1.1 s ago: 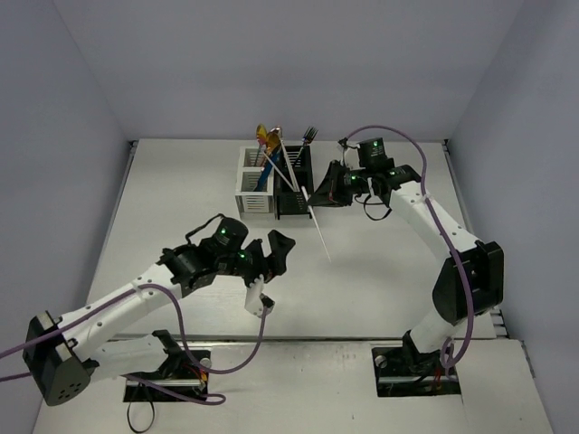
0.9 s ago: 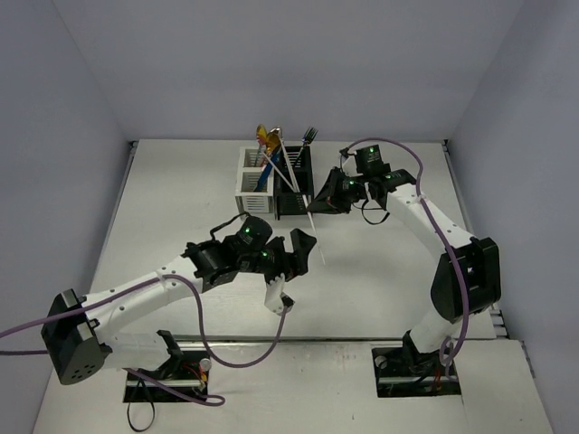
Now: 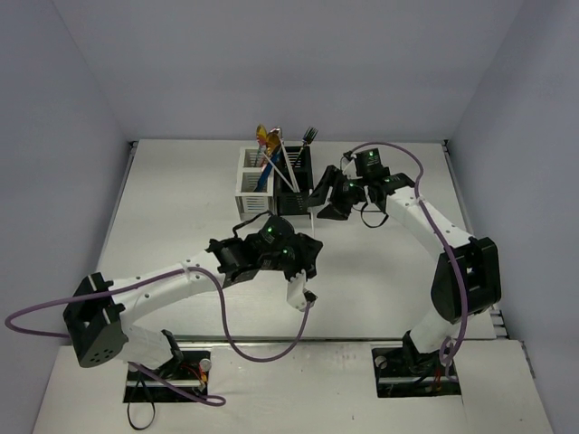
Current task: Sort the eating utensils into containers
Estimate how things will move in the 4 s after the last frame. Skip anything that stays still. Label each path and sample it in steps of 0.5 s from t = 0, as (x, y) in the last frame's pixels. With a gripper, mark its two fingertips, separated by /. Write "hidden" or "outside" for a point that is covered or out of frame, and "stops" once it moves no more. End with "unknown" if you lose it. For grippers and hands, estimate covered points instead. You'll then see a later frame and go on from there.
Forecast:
white chopstick: (312, 223) (317, 224) hidden (289, 150) (290, 156) (290, 167) stops
robot's left gripper: (321, 244)/(319, 245) (335, 229)/(334, 231) (324, 161)/(326, 163) (293, 115)/(295, 115) (289, 128)/(291, 128) (282, 146)/(297, 150) (231, 109)/(259, 114) (146, 185)/(179, 187) (141, 218)/(175, 221)
robot's right gripper: (304, 205)/(316, 214) (361, 133)/(387, 138) (392, 129)/(430, 125) (387, 135)/(424, 131) (386, 137)/(422, 133) (384, 140)/(420, 137) (382, 143)/(419, 137) (372, 168)/(406, 165) (354, 187)/(387, 180)

